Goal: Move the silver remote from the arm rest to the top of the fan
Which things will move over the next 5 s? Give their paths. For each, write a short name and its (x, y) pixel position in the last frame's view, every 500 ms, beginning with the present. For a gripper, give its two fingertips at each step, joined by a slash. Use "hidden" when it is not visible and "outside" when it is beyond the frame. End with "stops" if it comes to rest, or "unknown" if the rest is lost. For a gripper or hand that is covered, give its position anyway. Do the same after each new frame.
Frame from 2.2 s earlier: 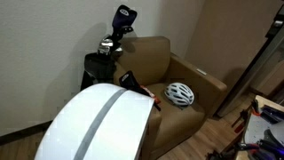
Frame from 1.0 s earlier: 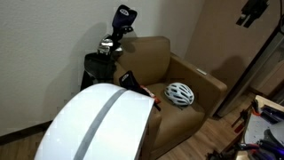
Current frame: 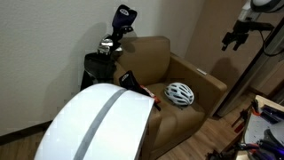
silver remote: (201, 72) (201, 72) (201, 72) (201, 72) (201, 72) (201, 72) (201, 72) (201, 72) (201, 72) (203, 68) (205, 60)
gripper: (234, 50)/(224, 51) (232, 51)/(222, 52) (232, 58)/(222, 60) (227, 58)/(218, 59) (213, 61)/(205, 63) (211, 67)/(203, 70) (208, 70)/(201, 72) (206, 70)/(200, 71) (204, 73)/(202, 73) (205, 71)/(202, 72) (209, 60)/(206, 60)

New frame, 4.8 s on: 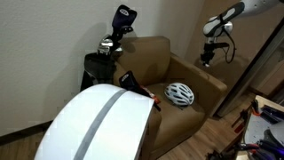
silver remote: (204, 64) (207, 55) (209, 52) (198, 46) (202, 36) (203, 28) (197, 24) (182, 24) (171, 25) (165, 26) (150, 25)
gripper: (207, 65)/(204, 65) (209, 56)/(207, 56) (212, 54)/(209, 55) (200, 47)/(198, 48) (204, 36)/(204, 39) (207, 25)/(208, 28) (201, 26)/(203, 29) (178, 24)/(182, 27) (170, 26)/(176, 29) (166, 27)/(173, 30) (147, 26)/(157, 30)

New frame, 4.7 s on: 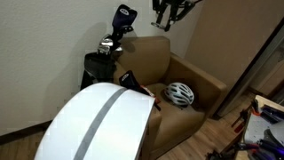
silver remote: (159, 26) (143, 24) (137, 28) (133, 32) (129, 43) (125, 54) (123, 73) (122, 93) (121, 105) stops
gripper: (158, 27)/(166, 31) (139, 23)/(149, 28) (137, 23)/(148, 28) (123, 29)/(138, 33) (118, 47)/(136, 48) (113, 51)/(132, 52) (95, 87)/(116, 78) (99, 110)/(114, 94) (98, 115)/(118, 88) (68, 69)/(116, 48) (90, 8)/(127, 12)

